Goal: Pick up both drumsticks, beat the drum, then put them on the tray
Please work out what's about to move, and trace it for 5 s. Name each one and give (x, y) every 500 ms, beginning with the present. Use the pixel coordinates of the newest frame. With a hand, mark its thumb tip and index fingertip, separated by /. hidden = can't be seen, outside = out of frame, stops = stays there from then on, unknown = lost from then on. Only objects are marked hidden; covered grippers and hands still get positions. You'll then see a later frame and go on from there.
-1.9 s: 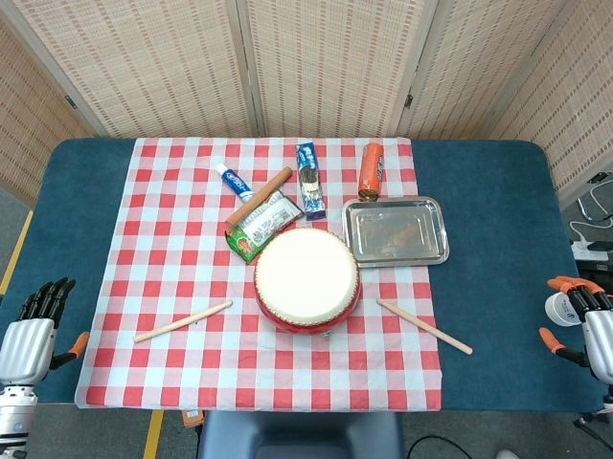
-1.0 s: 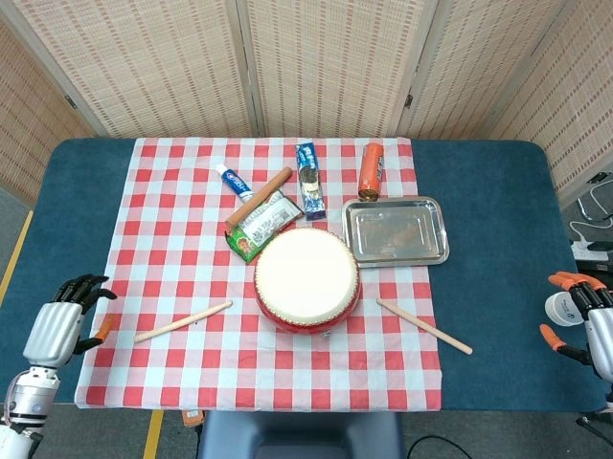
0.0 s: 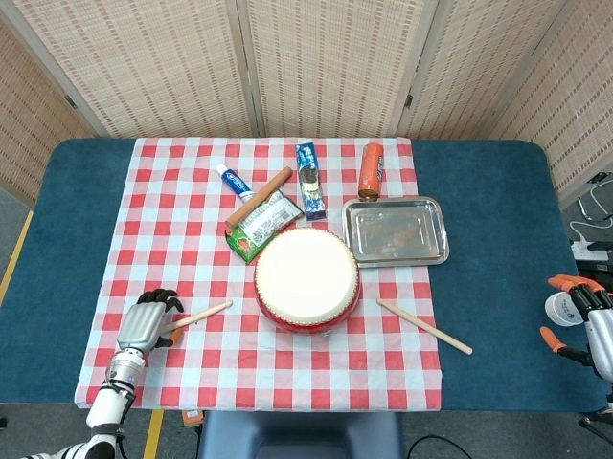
wooden drumstick: (183, 321) (183, 321) (181, 313) (182, 299) (178, 301) (179, 309) (170, 318) (165, 319) (168, 329) (174, 335) (178, 340)
left robot hand: (180, 329)/(182, 310) (183, 327)/(184, 316) (181, 319)/(181, 308) (185, 308)/(189, 302) (181, 300)/(191, 287) (187, 304)/(187, 296) (185, 299)/(177, 298) (175, 291)/(165, 292) (191, 320)/(177, 317) (202, 338)/(187, 331) (209, 346)/(193, 338)

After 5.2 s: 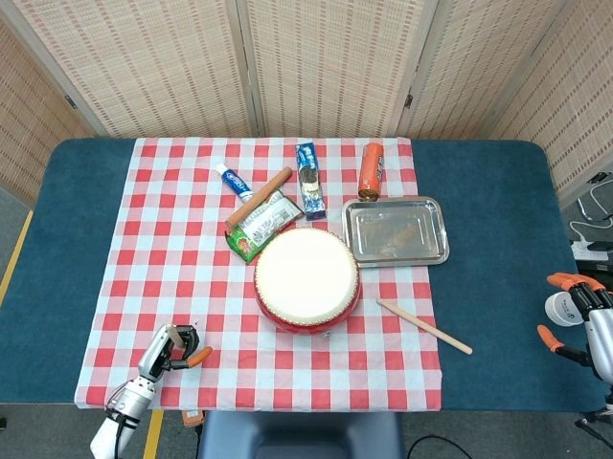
wooden drumstick: (424, 326) (424, 326) (424, 326) (424, 326) (424, 326) (424, 326) (424, 326) (423, 317) (416, 296) (409, 285) (413, 295)
left robot hand: (211, 349)/(194, 340) (208, 345)/(194, 342) (202, 343)/(195, 341) (199, 341)/(193, 343) (186, 331)/(181, 333) (185, 329)/(179, 331) (185, 330)/(180, 332) (183, 331)/(178, 331) (179, 330)/(174, 330) stops
right robot hand: (538, 326)/(548, 278) (537, 325)/(547, 277) (538, 325)/(548, 277) (526, 332)/(531, 296) (450, 322)/(450, 298) (402, 315)/(401, 299) (399, 316)/(398, 303) (400, 314)/(397, 301) (405, 298)/(399, 286) (413, 274)/(402, 265) (420, 263)/(404, 260)

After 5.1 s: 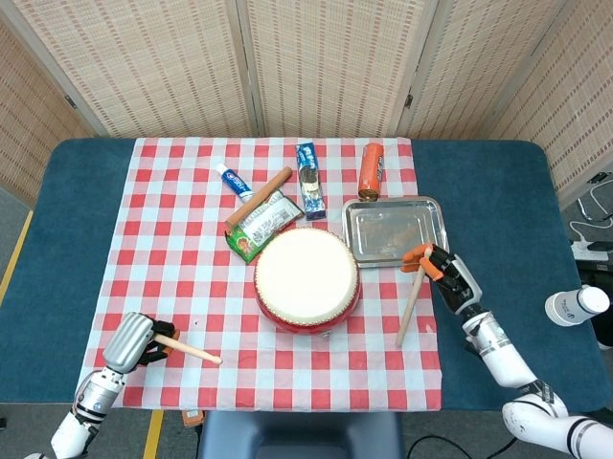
wooden drumstick: (170, 342) (171, 344) (171, 345) (172, 345) (173, 347) (174, 348) (174, 348) (172, 346) (172, 334) (186, 305) (211, 285)
wooden drumstick: (414, 297) (409, 309) (414, 323) (418, 332) (420, 336) (413, 338) (405, 345) (409, 335) (416, 313) (407, 282) (399, 250)
left robot hand: (178, 332)/(172, 332) (178, 333)/(173, 333) (179, 334)/(174, 334) (180, 334)/(174, 334) (181, 335)/(175, 336) (182, 335)/(177, 336) (183, 336)/(177, 337) (180, 334)/(175, 334) (179, 322)/(173, 322) (190, 292)/(185, 292) (212, 270)/(209, 271)
right robot hand: (421, 260)/(404, 258) (420, 272)/(400, 268) (422, 296)/(403, 292) (415, 324)/(401, 305) (401, 343)/(394, 331) (387, 358)/(387, 345) (379, 358)/(387, 348) (384, 341)/(392, 336) (393, 317)/(400, 315) (388, 288)/(396, 288) (382, 256)/(389, 259)

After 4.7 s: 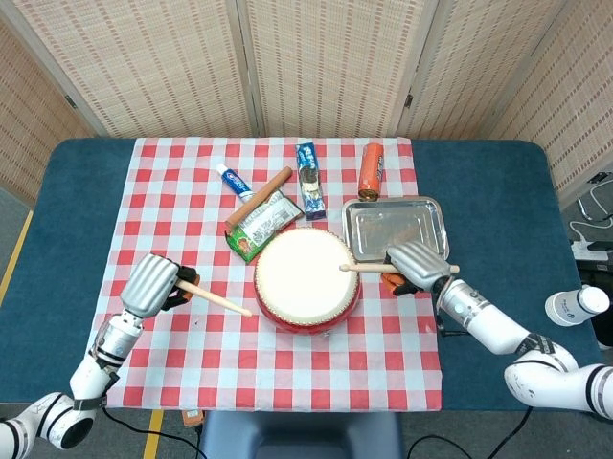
wooden drumstick: (194, 290) (218, 279) (226, 265) (239, 268) (242, 268) (236, 261) (236, 265) (231, 262) (234, 265) (217, 251) (203, 259)
wooden drumstick: (399, 269) (397, 247) (387, 258) (380, 256) (381, 244) (379, 247) (373, 247) (372, 251) (374, 247) (371, 249) (429, 224)
left robot hand: (197, 276)/(193, 277) (217, 266)/(215, 266) (223, 258)/(221, 256) (235, 262)/(232, 257) (238, 261)/(235, 256) (229, 254)/(227, 249) (230, 258)/(228, 253) (227, 255)/(224, 251) (229, 258)/(227, 253) (214, 241)/(210, 238) (202, 251)/(198, 248)
right robot hand: (383, 276)/(391, 277) (381, 253)/(387, 255) (377, 265)/(383, 264) (372, 263)/(376, 260) (371, 251)/(375, 249) (369, 254)/(374, 251) (363, 255)/(368, 252) (362, 258)/(367, 255) (364, 255)/(369, 252) (361, 256)/(366, 253) (415, 228)/(420, 230)

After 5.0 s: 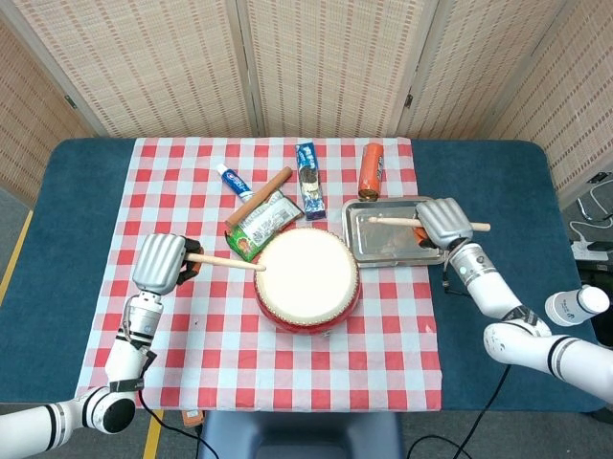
wooden drumstick: (203, 259) (200, 262) (200, 263) (213, 264) (239, 267) (254, 266) (262, 266) (270, 268) (280, 271) (287, 273) (289, 274)
wooden drumstick: (429, 224) (427, 237) (404, 241) (399, 227) (403, 238) (407, 247) stops
left robot hand: (202, 251)/(198, 248) (199, 252)/(194, 251) (199, 253)/(194, 252) (211, 253)/(207, 251) (233, 260)/(230, 255) (246, 261)/(244, 253) (255, 263)/(251, 256) (263, 266)/(260, 258) (272, 268)/(269, 261) (278, 271)/(275, 263) (281, 273)/(278, 265)
right robot hand: (415, 228)/(420, 230) (416, 244)/(420, 243) (406, 251)/(396, 208) (393, 240)/(380, 200) (371, 252)/(364, 219) (334, 274)/(326, 244) (311, 288)/(306, 259) (305, 290)/(301, 262) (299, 291)/(298, 266) (295, 289)/(297, 270) (293, 285)/(299, 273)

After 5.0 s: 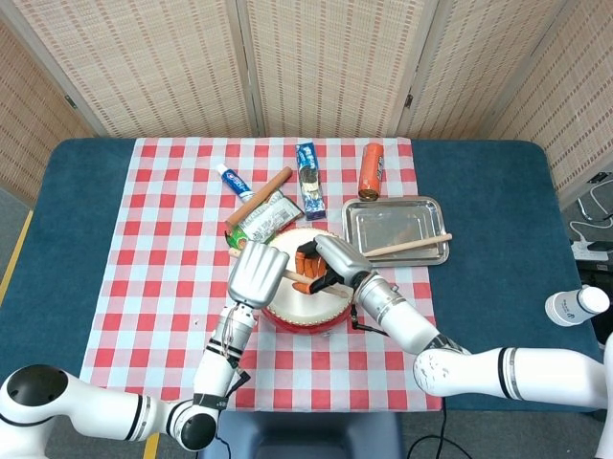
wooden drumstick: (289, 274) (292, 274) (292, 274) (295, 274) (297, 273) (309, 272) (349, 265) (400, 252) (435, 243) (416, 241) (409, 231)
left robot hand: (281, 273)/(278, 265) (283, 274)/(283, 261) (284, 274)/(285, 242) (285, 270)/(299, 219) (285, 265)/(296, 215) (273, 253)/(281, 208) (250, 245)/(254, 200) (229, 236)/(228, 193) (215, 233)/(214, 193) (202, 231)/(198, 190) (197, 229)/(193, 189)
right robot hand: (293, 285)/(299, 273) (296, 283)/(303, 273) (297, 281)/(305, 273) (298, 281)/(306, 273) (300, 278)/(308, 270) (309, 277)/(316, 268) (351, 271)/(359, 261) (403, 259)/(410, 248) (437, 249)/(439, 238) (419, 246)/(421, 235) (415, 239)/(414, 219)

